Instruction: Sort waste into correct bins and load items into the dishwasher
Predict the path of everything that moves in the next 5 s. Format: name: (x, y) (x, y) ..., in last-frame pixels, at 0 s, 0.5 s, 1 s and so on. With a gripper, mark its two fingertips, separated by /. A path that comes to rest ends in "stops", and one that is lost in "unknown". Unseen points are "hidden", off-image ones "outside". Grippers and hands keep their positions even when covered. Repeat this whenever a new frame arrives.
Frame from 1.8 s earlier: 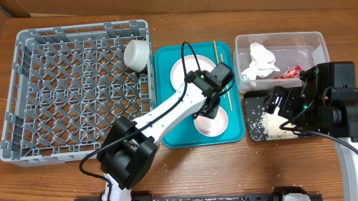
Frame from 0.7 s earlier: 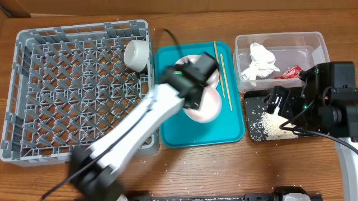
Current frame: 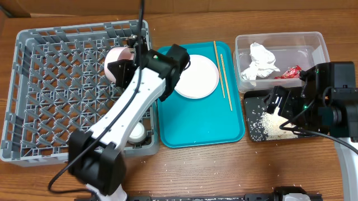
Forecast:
small pink bowl: (119, 65) (117, 69) (116, 74) (121, 78) (129, 82) (133, 87) (136, 88) stops
robot's left gripper: (110, 68)/(110, 68) (112, 74)/(112, 74) (109, 74)/(109, 74) (114, 80)/(114, 80) (113, 86)/(123, 90) (120, 94)/(132, 97) (135, 95)/(149, 98) (170, 77)/(186, 80) (167, 105)/(180, 107) (164, 116)/(176, 118) (163, 121)/(175, 124)

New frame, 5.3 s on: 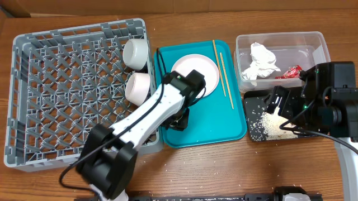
pink plate: (195, 76) (195, 76) (195, 76) (195, 76) (195, 76) (195, 76) (195, 76) (198, 80) (204, 89) (190, 87) (140, 47)
wooden chopstick: (219, 68) (219, 68) (219, 68) (219, 68) (219, 68) (219, 68) (219, 68) (221, 71) (227, 77) stops
robot's left gripper: (159, 125)/(172, 128) (156, 132)/(169, 134) (156, 132)/(168, 134) (155, 131)/(167, 133) (150, 134)/(163, 137) (157, 115)/(172, 116) (181, 89)/(195, 88) (177, 96)/(189, 92) (180, 97)/(180, 97) (167, 85)/(168, 85) (109, 58)/(109, 58)

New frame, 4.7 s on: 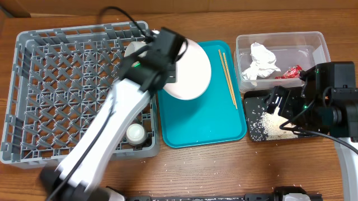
pink plate: (185, 69) (110, 33) (103, 40) (98, 45) (101, 46) (103, 47) stops
robot's left gripper: (155, 67)/(155, 67) (86, 48)/(87, 48) (85, 43)/(85, 43) (85, 44)/(85, 44) (80, 45)/(104, 47) (110, 58)/(141, 58) (161, 116)/(190, 120) (158, 137)/(186, 138) (157, 137)/(185, 137) (178, 109)/(204, 114) (175, 120)/(197, 124)

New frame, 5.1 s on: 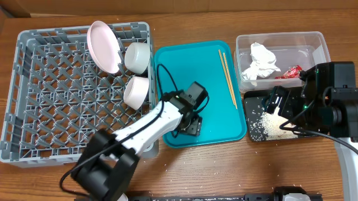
robot's left gripper: (173, 127)/(194, 130) (170, 137)/(191, 141) (166, 137)/(188, 142) (162, 138)/(184, 143) (158, 132)/(180, 136) (201, 75)/(219, 73) (212, 73)/(229, 70) (210, 69)/(226, 66) (212, 70)/(228, 67) (212, 74)/(226, 72) (213, 77)/(227, 76)

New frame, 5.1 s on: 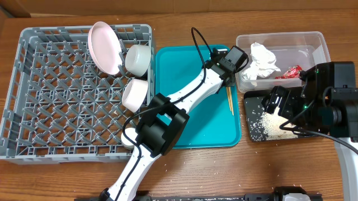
wooden chopstick: (226, 83) (221, 85) (212, 90) (186, 79) (130, 94) (115, 112) (111, 117) stops
robot's left gripper: (213, 78)/(226, 77) (211, 83)/(222, 82) (212, 92)/(212, 92) (188, 79)/(188, 79) (128, 90)/(129, 90) (114, 109)/(115, 109) (111, 116)/(111, 116) (105, 110)/(116, 110) (120, 81)/(132, 81) (199, 60)/(218, 61) (217, 80)/(233, 78)

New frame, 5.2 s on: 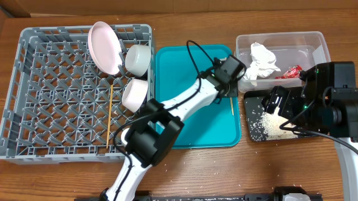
wooden chopstick: (229, 87) (229, 87) (229, 87) (223, 87) (218, 93) (209, 95) (175, 81) (122, 104) (112, 110) (111, 112) (116, 114)
robot's left gripper: (220, 88)/(233, 87) (218, 87)/(229, 86) (219, 85)/(231, 85) (220, 87)/(224, 87) (216, 99)/(216, 99) (208, 104)/(208, 105) (184, 79)/(184, 79) (117, 106)/(117, 106) (107, 112)/(107, 112) (105, 117)/(113, 117) (109, 113)/(120, 112)

